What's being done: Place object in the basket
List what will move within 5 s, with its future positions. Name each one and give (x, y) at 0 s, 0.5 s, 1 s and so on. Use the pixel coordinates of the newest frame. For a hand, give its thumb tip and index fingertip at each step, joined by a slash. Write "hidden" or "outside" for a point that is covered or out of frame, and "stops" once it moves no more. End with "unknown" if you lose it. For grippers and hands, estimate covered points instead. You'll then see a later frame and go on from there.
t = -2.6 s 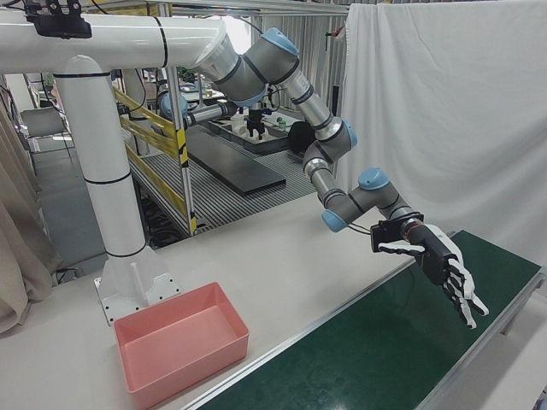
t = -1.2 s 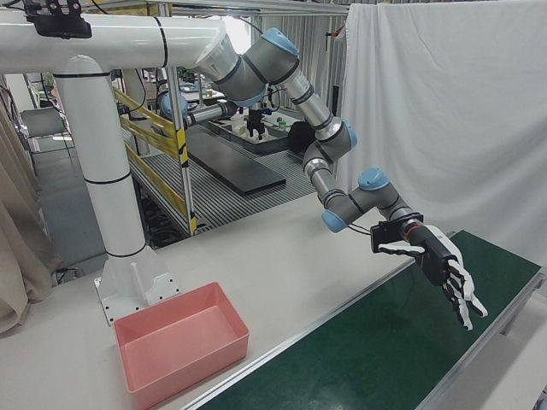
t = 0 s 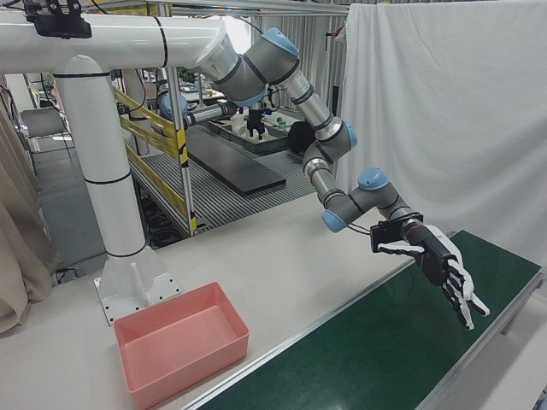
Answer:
clear plastic bottle with red cap: hidden hidden hidden hidden (238, 408) (258, 406) (279, 404) (295, 394) (311, 382) (326, 371) (340, 361)
five-fingered robot hand: (379, 248)/(488, 313) (378, 248)/(486, 314) (377, 248)/(484, 315) (363, 247)/(472, 316) (352, 252)/(462, 326) (345, 272)/(455, 354) (339, 291)/(449, 382) (331, 297)/(438, 392) (323, 301)/(427, 399) (317, 300)/(422, 402) (320, 307)/(412, 393)

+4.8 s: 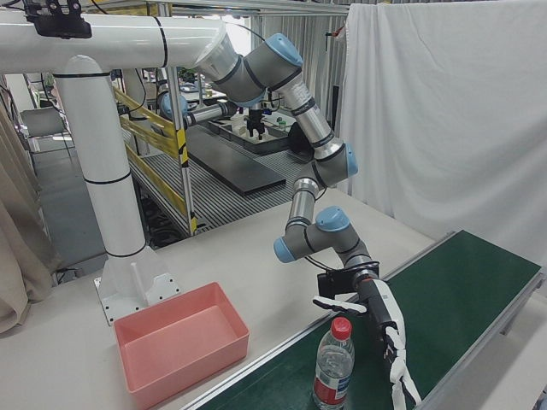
clear plastic bottle with red cap: (334, 366) (347, 356) (360, 346) (369, 335) (320, 312) (271, 290) (226, 269) (213, 263) (200, 257) (200, 285) (207, 326)
five-fingered robot hand: (314, 300)/(420, 403) (327, 314)/(403, 382) (340, 329)/(386, 362) (349, 340)/(367, 341) (297, 301)/(314, 320) (245, 263)/(262, 299) (199, 229)/(215, 280) (194, 219)/(200, 274) (190, 210)/(185, 268) (187, 203)/(179, 261) (186, 196)/(177, 253)

